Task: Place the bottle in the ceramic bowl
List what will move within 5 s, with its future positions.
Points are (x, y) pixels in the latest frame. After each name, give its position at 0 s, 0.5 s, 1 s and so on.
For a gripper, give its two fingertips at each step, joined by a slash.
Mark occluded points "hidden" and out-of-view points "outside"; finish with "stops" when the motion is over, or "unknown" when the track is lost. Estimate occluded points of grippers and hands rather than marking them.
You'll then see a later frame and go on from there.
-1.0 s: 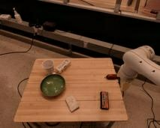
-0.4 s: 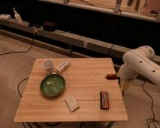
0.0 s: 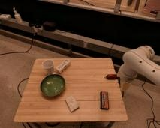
robot's right gripper: (122, 92)/(118, 77) (122, 92)/(118, 77) (122, 92)/(118, 77) (121, 91)/(117, 77) (109, 82)/(102, 69) (101, 79)/(92, 67) (101, 78)/(92, 67) (92, 70)/(82, 62) (83, 65)/(72, 58) (74, 65)/(64, 59) (69, 66)/(59, 60)

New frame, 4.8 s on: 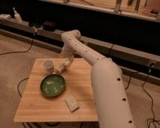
white plastic bottle: (62, 66) (62, 66) (63, 67) (62, 66) (63, 67) (72, 67) (76, 67) (68, 68) (58, 74) (53, 81) (54, 83)
robot's right gripper: (71, 66)/(61, 59) (69, 69)/(60, 63) (70, 70)/(61, 64) (69, 69)/(60, 63) (68, 71)/(62, 67) (73, 65)/(72, 65) (82, 66)/(81, 65) (71, 65)/(70, 64) (66, 74)/(57, 70) (62, 82)/(48, 75) (65, 82)/(52, 74)

